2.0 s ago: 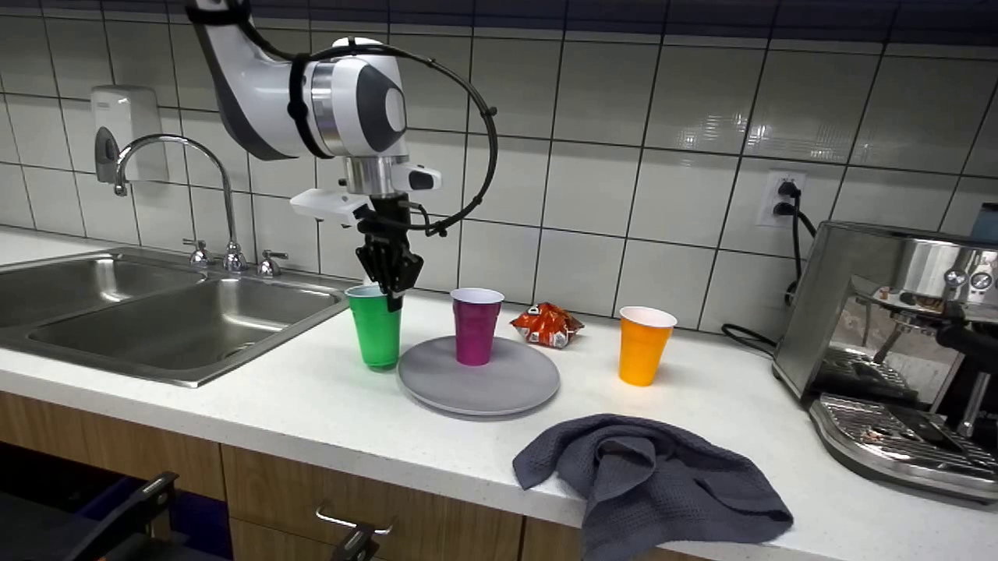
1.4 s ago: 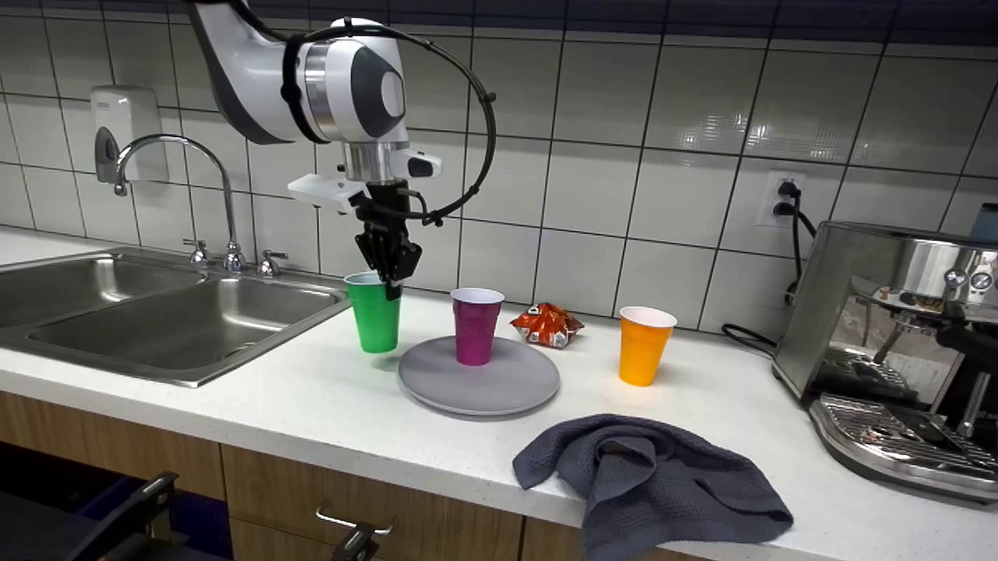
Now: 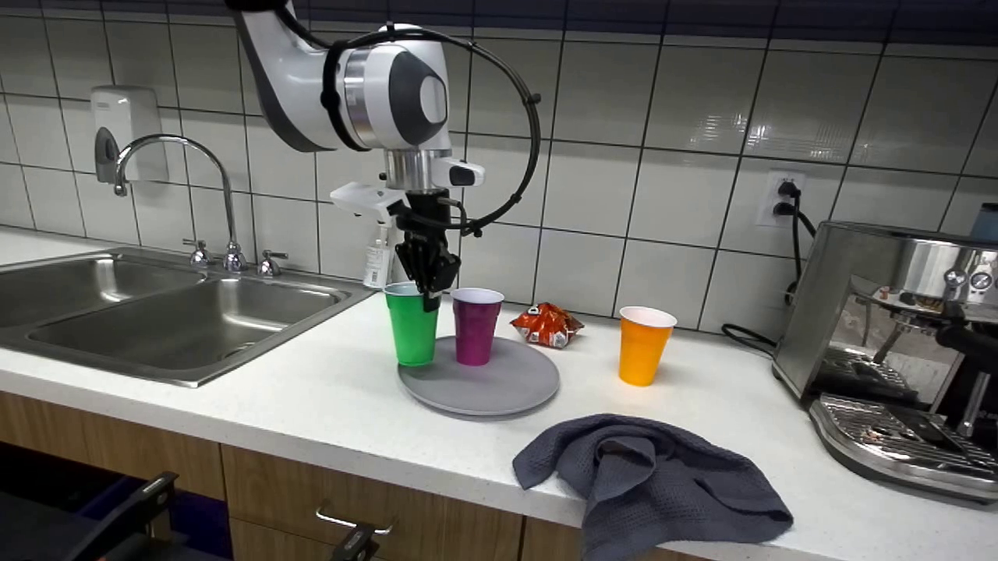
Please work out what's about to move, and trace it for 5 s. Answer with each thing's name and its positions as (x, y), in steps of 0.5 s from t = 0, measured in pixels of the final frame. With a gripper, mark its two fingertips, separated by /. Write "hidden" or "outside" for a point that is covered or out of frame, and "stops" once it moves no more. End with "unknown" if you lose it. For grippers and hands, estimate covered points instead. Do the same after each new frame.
green plastic cup: (413, 324) (423, 332) (429, 340) stops
gripper: (431, 311)/(429, 310) (441, 320)/(439, 319) (447, 324)/(443, 322) (459, 324)/(434, 313) (475, 309)/(439, 293) (507, 301)/(470, 284) (540, 294)/(498, 279) (553, 290)/(507, 278) (570, 303)/(524, 293) (593, 307)/(549, 299) (607, 306)/(563, 301)

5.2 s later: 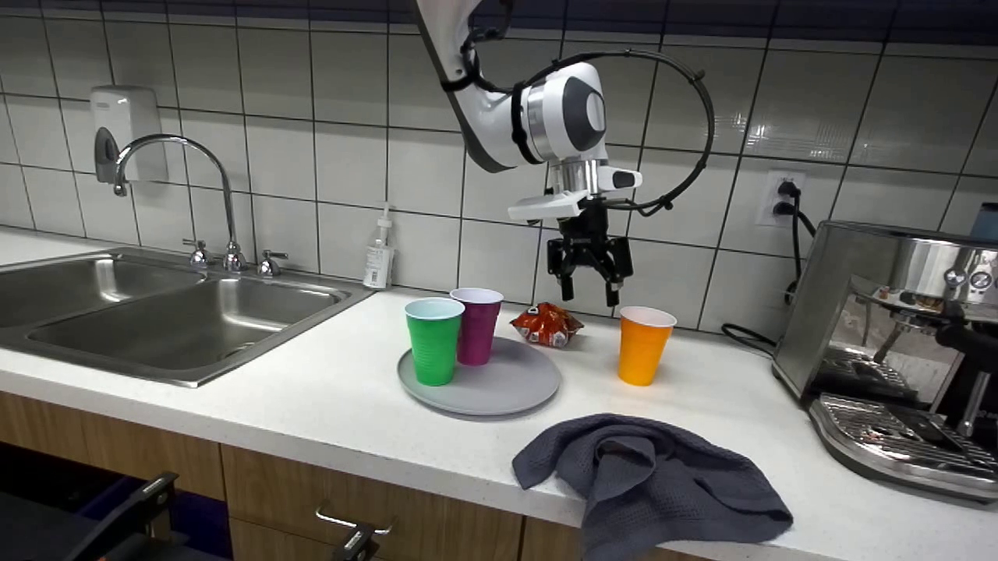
orange plastic cup: (644, 344) (644, 344) (644, 344) (644, 344) (644, 344) (644, 344) (644, 344) (645, 344) (646, 337) (642, 328) (620, 324)
gripper: (613, 306)/(569, 302) (627, 309)/(584, 304) (638, 313)/(596, 308) (645, 315)/(603, 311) (641, 327)/(602, 319) (643, 331)/(606, 321) (635, 332)/(617, 326) (630, 331)/(629, 330) (633, 323)/(632, 323) (629, 313)/(628, 313) (609, 309)/(608, 309)

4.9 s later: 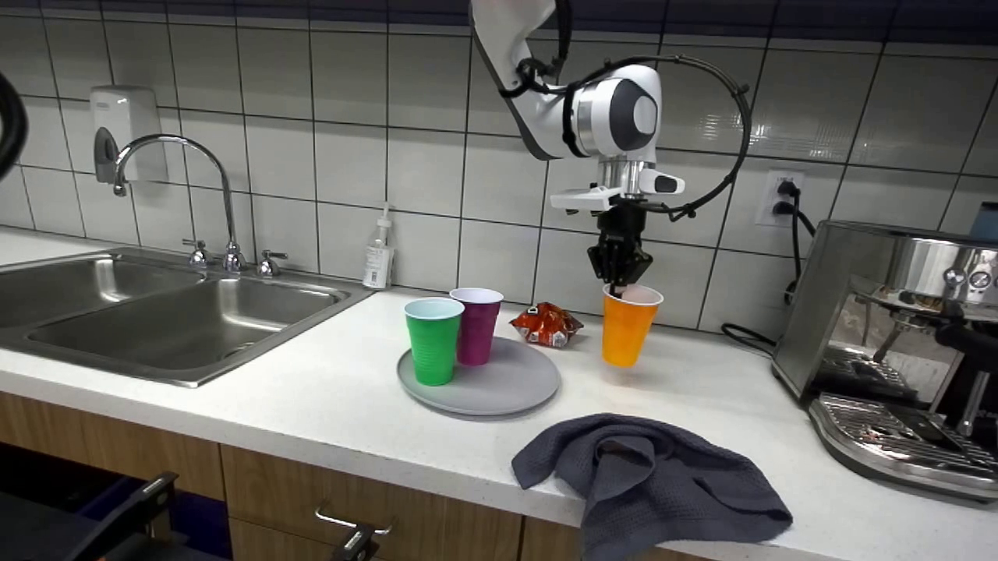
orange plastic cup: (627, 324) (601, 324) (576, 329) (553, 333) (529, 338) (526, 342) (525, 345) (524, 348) (522, 352) stops
gripper: (615, 309)/(614, 309) (589, 309)/(588, 309) (561, 307)/(560, 307) (534, 312)/(533, 312) (516, 319)/(516, 319) (514, 322)/(513, 322) (512, 325)/(511, 325) (512, 327)/(511, 327) (511, 332)/(510, 332) (514, 335)/(507, 331) (526, 334)/(499, 321)

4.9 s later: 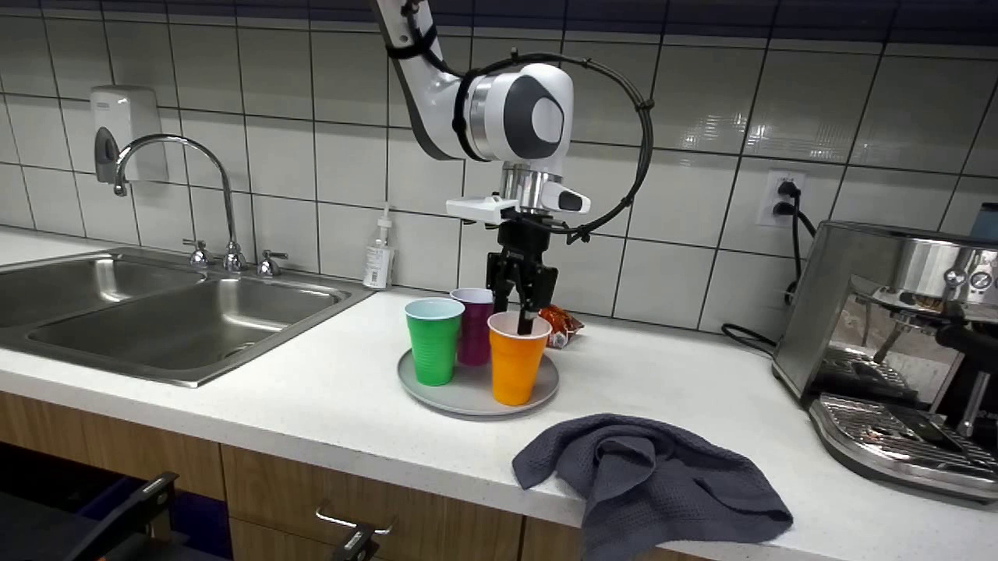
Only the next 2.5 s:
gripper: (525, 335)/(499, 323) (533, 328)/(498, 312) (536, 314)/(501, 298) (534, 294)/(497, 279) (515, 278)/(474, 264) (495, 269)/(447, 257)

